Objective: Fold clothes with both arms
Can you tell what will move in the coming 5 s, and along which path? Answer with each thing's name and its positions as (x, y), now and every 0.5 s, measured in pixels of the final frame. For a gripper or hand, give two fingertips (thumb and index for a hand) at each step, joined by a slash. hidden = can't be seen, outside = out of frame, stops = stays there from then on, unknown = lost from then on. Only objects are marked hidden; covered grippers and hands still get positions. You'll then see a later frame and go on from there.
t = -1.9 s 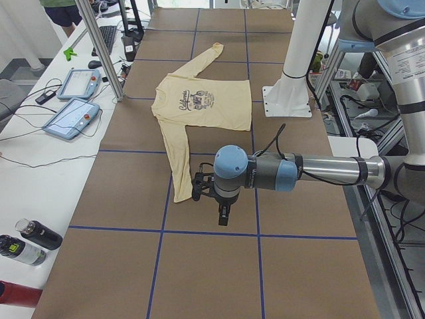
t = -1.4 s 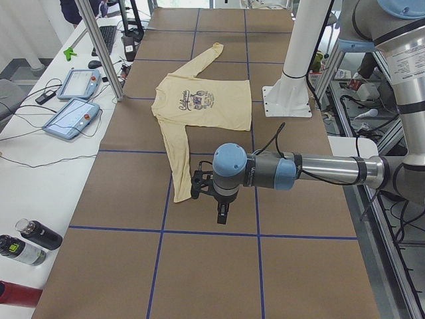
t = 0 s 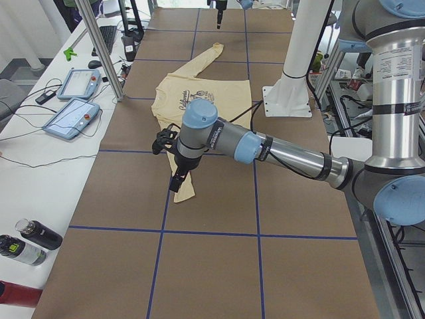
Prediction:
robot's right gripper: (218, 28)/(219, 23) (216, 41)/(217, 36) (214, 45)/(216, 41) (216, 46)/(217, 42) (216, 46)/(218, 42) (217, 47)/(218, 44) (217, 45)/(217, 45) (213, 41)/(213, 41) (196, 42)/(196, 42) (179, 56)/(179, 56) (171, 86)/(171, 86)

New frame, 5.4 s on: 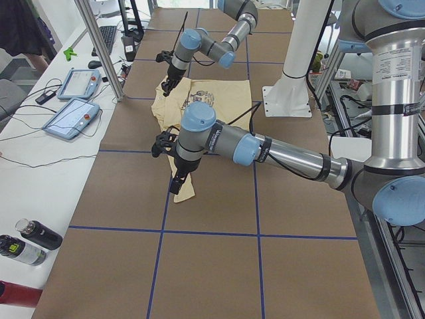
robot's left gripper: (175, 192)/(186, 172) (173, 188)/(184, 169) (173, 173)/(187, 156) (179, 175)/(193, 160) (179, 188)/(191, 174) (183, 193)/(195, 179) (187, 195)/(196, 184) (191, 197)/(198, 188) (192, 197)/(198, 190) (193, 196)/(197, 191) (194, 192)/(194, 192)
robot's right gripper: (165, 96)/(167, 95) (158, 91)/(168, 86) (170, 71)/(179, 64) (192, 45)/(196, 39) (202, 27)/(203, 21) (207, 19)/(207, 13) stops

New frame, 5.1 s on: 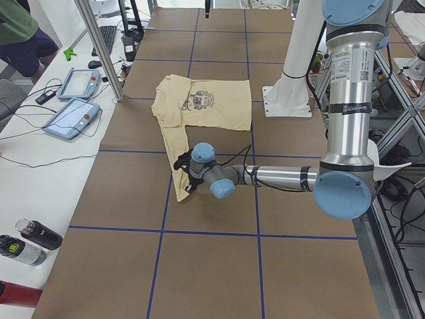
yellow long-sleeved shirt: (197, 111) (197, 109) (198, 106) (199, 105) stops
robot's left gripper: (194, 189)/(194, 189) (186, 152)/(186, 152) (185, 99)/(185, 99) (191, 65)/(191, 65) (196, 59)/(196, 59) (200, 58)/(200, 51) (206, 71)/(209, 60) (221, 95)/(226, 83) (235, 111)/(239, 97) (243, 123)/(244, 111) (244, 127)/(245, 119)
robot's right gripper: (207, 19)/(207, 13) (207, 19)/(207, 13) (207, 19)/(207, 13) (207, 19)/(207, 13) (207, 19)/(207, 13) (206, 19)/(206, 13) (206, 26)/(209, 22) (223, 46)/(227, 42) (237, 60)/(241, 54) stops

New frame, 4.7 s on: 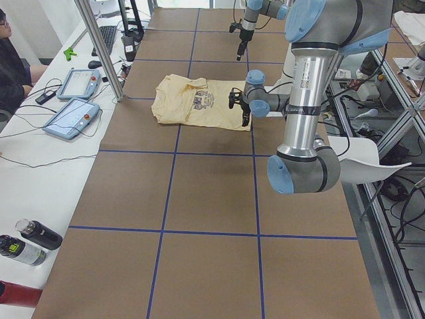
human hand on the left: (30, 88)/(27, 93) outside outside outside outside (25, 63)/(29, 67) (27, 64)/(30, 69) (29, 66)/(32, 71) stops
human hand on the right: outside (51, 57)/(52, 60) outside outside outside (43, 45)/(48, 46) (38, 51)/(43, 53) (33, 58)/(38, 60) (29, 64)/(33, 66) stops
robot's left gripper: (243, 126)/(244, 116) (245, 128)/(245, 121) (245, 130)/(246, 123) (246, 130)/(246, 124) (246, 131)/(246, 125) (247, 131)/(247, 125) (247, 131)/(247, 126) (247, 131)/(247, 126) (247, 127)/(247, 127) (248, 126)/(248, 125) (250, 124)/(250, 124)
robot's right gripper: (238, 61)/(242, 55) (238, 61)/(242, 55) (238, 61)/(242, 55) (238, 61)/(242, 56) (238, 61)/(242, 56) (238, 61)/(242, 56) (238, 61)/(242, 56) (239, 61)/(242, 56) (239, 63)/(243, 57) (241, 69)/(244, 64) (246, 76)/(247, 74)

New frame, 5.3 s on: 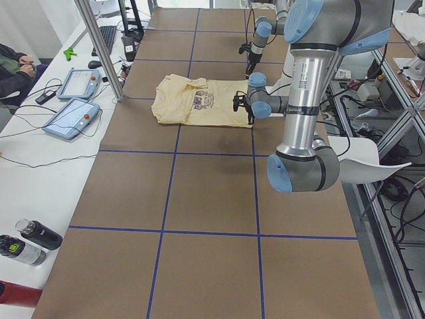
yellow long-sleeved shirt: (201, 102) (201, 102) (201, 102) (201, 101) (206, 98) (216, 94) (226, 98) (223, 99) (219, 100) (216, 101) (216, 101)
human hand on the left: (31, 67)/(35, 72) outside outside outside outside outside outside outside outside (18, 68)/(21, 74) (26, 69)/(29, 75)
human hand on the right: (28, 62)/(33, 63) (29, 60)/(34, 62) (31, 58)/(36, 60) outside outside outside outside outside outside (9, 37)/(12, 35) (21, 47)/(24, 47)
robot's left gripper: (250, 124)/(250, 124) (250, 124)/(250, 124) (250, 124)/(250, 124) (250, 122)/(250, 122) (253, 115)/(253, 115) (270, 88)/(270, 88) (264, 85)/(264, 85) (228, 93)/(228, 93) (210, 105)/(210, 105) (201, 119)/(201, 119) (202, 120)/(205, 110)
robot's right gripper: (247, 79)/(248, 77) (247, 81)/(249, 79) (247, 82)/(249, 80) (247, 82)/(248, 82) (246, 76)/(246, 76) (256, 48)/(256, 47) (248, 46)/(248, 46) (221, 53)/(221, 53) (202, 62)/(202, 62) (195, 72)/(195, 72) (189, 68)/(194, 65)

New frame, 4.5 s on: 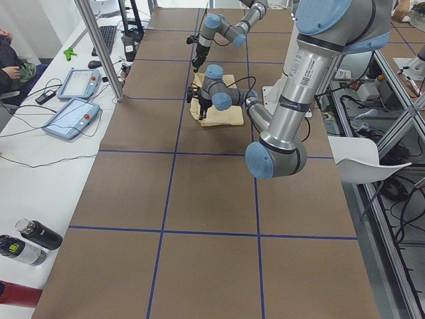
yellow long-sleeved shirt: (216, 101) (216, 101) (216, 101) (216, 101) (216, 101) (216, 101) (214, 102) (208, 106) (202, 111) (194, 115) (190, 116)
human hand on the left: (18, 68)/(21, 74) (26, 69)/(28, 75) (34, 70)/(36, 75) (42, 72)/(43, 75) outside outside outside outside outside outside outside
human hand on the right: (8, 36)/(11, 35) (20, 47)/(23, 46) (32, 57)/(35, 58) (44, 68)/(47, 69) outside outside outside outside outside outside outside
robot's left gripper: (201, 119)/(201, 119) (201, 120)/(205, 110) (218, 124)/(222, 111) (235, 126)/(239, 113) (241, 126)/(244, 116) (242, 125)/(244, 118) (243, 123)/(243, 122) (233, 128)/(233, 128) (188, 135)/(188, 135) (156, 122)/(156, 122) (153, 122)/(159, 115)
robot's right gripper: (195, 72)/(196, 72) (189, 69)/(194, 65) (188, 66)/(195, 62) (188, 66)/(195, 62) (188, 66)/(195, 62) (188, 66)/(195, 62) (188, 66)/(195, 62) (188, 66)/(195, 62) (188, 67)/(195, 62) (189, 67)/(195, 62) (190, 70)/(197, 66)

